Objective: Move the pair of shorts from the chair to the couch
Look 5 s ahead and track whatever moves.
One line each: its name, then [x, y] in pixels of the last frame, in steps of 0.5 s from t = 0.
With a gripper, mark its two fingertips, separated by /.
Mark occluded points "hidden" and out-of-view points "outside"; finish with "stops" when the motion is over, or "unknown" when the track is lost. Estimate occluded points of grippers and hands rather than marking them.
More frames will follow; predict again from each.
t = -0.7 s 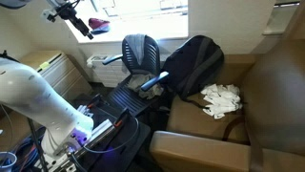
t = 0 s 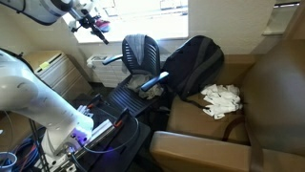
gripper: [108, 43]/[104, 38] [130, 48]/[127, 42] [135, 62]/[130, 57] [144, 77]/[138, 72] [136, 74]/[130, 70] [128, 77]/[123, 75] [132, 83]/[126, 80] [141, 82]/[136, 81] [149, 87]/[144, 84] [154, 91]/[150, 88] [152, 91]/[150, 89]

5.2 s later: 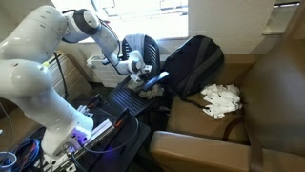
khaki shorts: [145, 85] [141, 81] [140, 76] [135, 74] [140, 70] [147, 74] [152, 74] [164, 77] [184, 104] [211, 126] [210, 142]
gripper: [151, 90]/[150, 89] [144, 79]/[144, 79] [138, 68]/[138, 67] [129, 62]/[128, 62] [134, 57]/[133, 57] [145, 55]/[145, 54] [154, 53]/[155, 52] [174, 56]/[175, 55] [193, 75]/[194, 74] [202, 102]/[204, 101] [206, 127]/[208, 126]

